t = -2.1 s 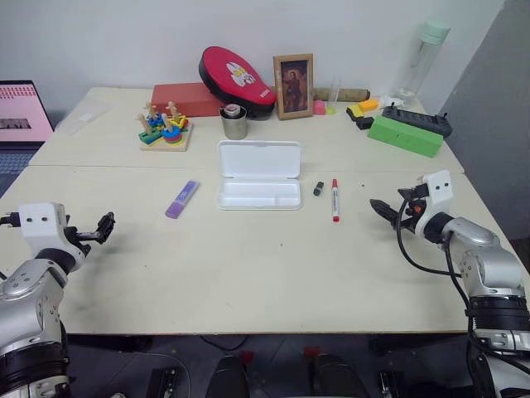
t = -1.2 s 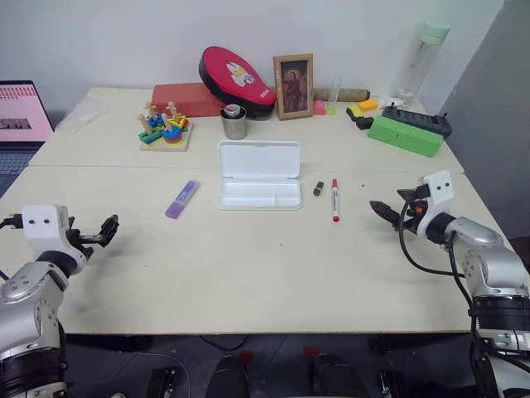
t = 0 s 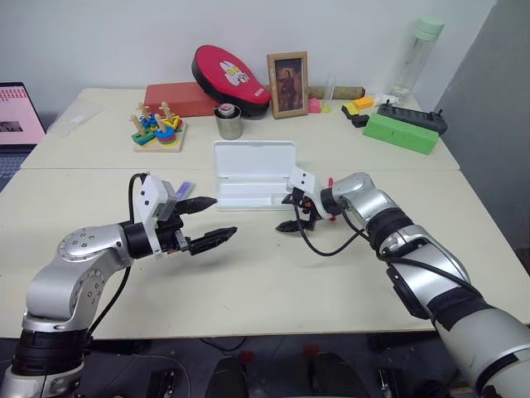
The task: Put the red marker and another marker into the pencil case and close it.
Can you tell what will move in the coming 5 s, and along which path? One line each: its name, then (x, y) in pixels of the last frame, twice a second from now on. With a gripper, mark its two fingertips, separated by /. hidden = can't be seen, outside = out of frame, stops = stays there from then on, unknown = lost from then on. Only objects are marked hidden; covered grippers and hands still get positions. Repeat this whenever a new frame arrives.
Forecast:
white pencil case: (258, 175) (258, 177) (256, 191) (250, 209) (247, 219) stops
red marker: (335, 200) (335, 200) (335, 200) (335, 200) (335, 200) (335, 200) (336, 200) (340, 199) (345, 180) (286, 198) (242, 224)
left gripper: (238, 229)/(218, 201) (237, 231)/(215, 202) (230, 240)/(208, 212) (221, 253)/(198, 226) (217, 257)/(194, 230) (233, 246)/(211, 218) (264, 228)/(244, 199) (269, 224)/(249, 195) (259, 225)/(239, 199) (217, 245)/(192, 224) (190, 256)/(162, 237)
right gripper: (275, 229)/(281, 201) (275, 216)/(277, 208) (274, 228)/(276, 222) (272, 246)/(274, 240) (272, 254)/(273, 244) (283, 235)/(290, 212) (329, 198)/(356, 190) (332, 208)/(352, 205) (344, 191)/(354, 186) (295, 207)/(298, 199) (253, 228)/(253, 218)

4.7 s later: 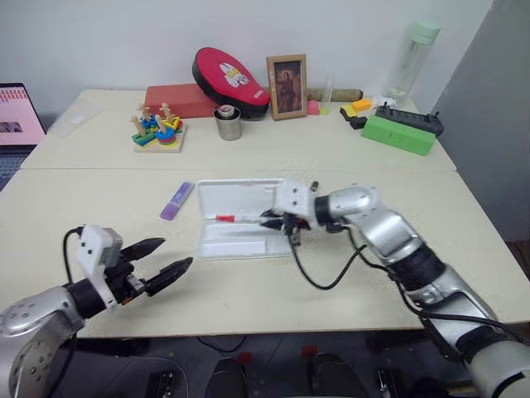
red marker: (247, 219) (239, 227) stops
purple pencil lead box: (181, 199) (181, 199) (181, 199) (181, 199) (181, 199) (179, 198) (183, 160) (214, 197) (235, 242) (237, 246) (236, 247)
left gripper: (193, 258)/(166, 240) (189, 254)/(159, 235) (191, 238)/(160, 220) (175, 210)/(140, 202) (178, 205)/(146, 201) (182, 208)/(161, 206) (182, 177)/(166, 172) (205, 212)/(196, 198) (222, 251)/(218, 235) (224, 254)/(222, 238) (226, 258)/(225, 234)
right gripper: (260, 225)/(260, 215) (249, 230)/(249, 221) (241, 235)/(241, 206) (239, 204)/(247, 168) (240, 182)/(255, 145) (241, 175)/(258, 138) (257, 171)/(270, 131) (282, 190)/(292, 149) (294, 207)/(304, 167) (294, 213)/(305, 173) (294, 216)/(304, 175)

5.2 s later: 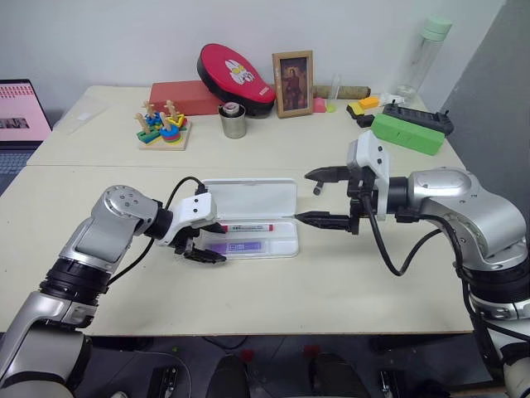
small black and grey USB drive: (318, 188) (318, 188) (318, 188) (322, 181) (329, 164) (291, 208) (281, 239) (280, 247) stops
left gripper: (227, 260)/(227, 231) (272, 194)/(250, 169) (278, 175)/(249, 156) (279, 173)/(249, 153) (277, 172)/(247, 153) (240, 233)/(223, 202) (229, 241)/(212, 209) (231, 238)/(213, 206) (216, 208)/(190, 190) (215, 206)/(186, 190) (214, 212)/(187, 194)
right gripper: (294, 216)/(304, 176) (312, 170)/(340, 153) (306, 189)/(330, 185) (312, 187)/(331, 181) (325, 174)/(336, 165) (293, 214)/(298, 202) (280, 243)/(284, 233) (277, 253)/(279, 228) (262, 167)/(275, 137) (266, 165)/(272, 156) (263, 192)/(267, 188)

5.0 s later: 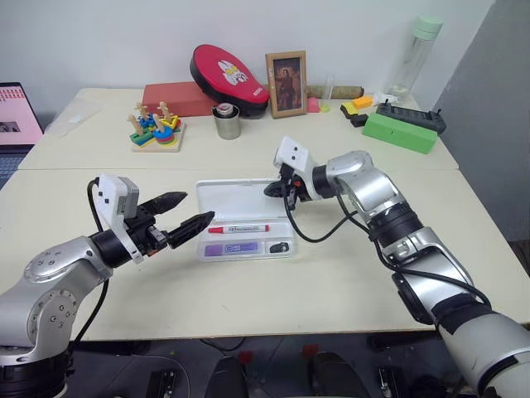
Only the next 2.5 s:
white pencil case: (245, 220) (245, 219) (244, 224) (245, 233) (247, 238) (247, 238)
left gripper: (214, 212)/(187, 194) (214, 212)/(188, 192) (214, 214)/(188, 192) (211, 224)/(186, 201) (201, 223)/(175, 203) (182, 197)/(150, 185)
right gripper: (263, 192)/(267, 188) (269, 178)/(273, 173) (265, 182)/(269, 178) (256, 213)/(259, 209) (265, 221)/(268, 215) (291, 180)/(297, 172)

